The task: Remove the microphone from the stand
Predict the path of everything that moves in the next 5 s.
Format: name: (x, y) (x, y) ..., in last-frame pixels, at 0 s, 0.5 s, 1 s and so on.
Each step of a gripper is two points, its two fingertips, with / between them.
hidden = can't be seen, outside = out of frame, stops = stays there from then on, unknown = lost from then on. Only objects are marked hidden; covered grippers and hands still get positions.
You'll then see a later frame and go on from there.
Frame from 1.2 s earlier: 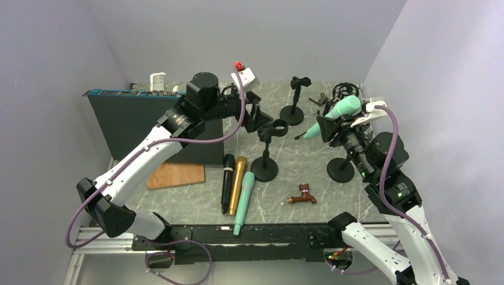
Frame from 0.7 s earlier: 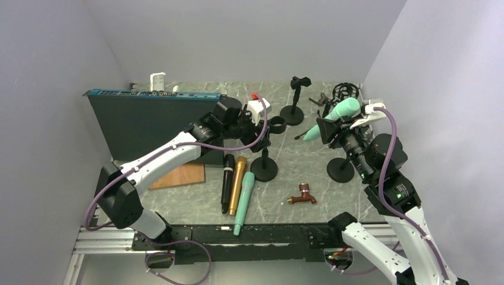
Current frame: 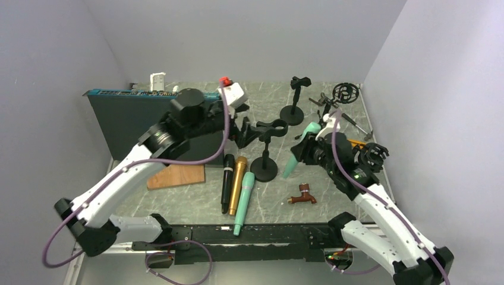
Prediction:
mint green microphone: (301, 150) (288, 175) (278, 178) (283, 181) (285, 182) (281, 181) (280, 180) (287, 183) (293, 185) stops
black round-base microphone stand: (268, 150) (268, 150) (268, 150) (268, 150) (267, 147) (266, 149) (266, 150) (267, 155) (265, 153) (260, 112) (254, 92)
robot's left gripper: (250, 108)/(263, 131) (221, 110)/(240, 133) (216, 110)/(236, 132) (215, 111)/(236, 133) stops
robot's right gripper: (293, 149)/(300, 149) (280, 175)/(286, 177) (279, 173)/(290, 177) (276, 151)/(293, 156) (268, 124)/(282, 131) (268, 121)/(281, 128) (267, 121)/(277, 127) (267, 133)/(274, 137) (261, 127)/(267, 132) (252, 83)/(257, 88) (247, 67)/(251, 72)

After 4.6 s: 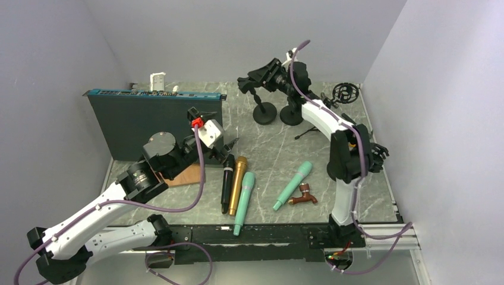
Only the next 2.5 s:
black round-base microphone stand: (258, 100) (254, 91) (261, 91) stops
robot's left gripper: (217, 113)/(238, 136) (217, 114)/(238, 137) (221, 116)/(241, 138) (225, 116)/(246, 137) (188, 129)/(208, 144) (178, 143)/(194, 154)
robot's right gripper: (249, 74)/(254, 79) (251, 67)/(254, 72) (256, 68)/(267, 78) (278, 61)/(299, 69) (318, 116)/(343, 120) (342, 160)/(367, 160)

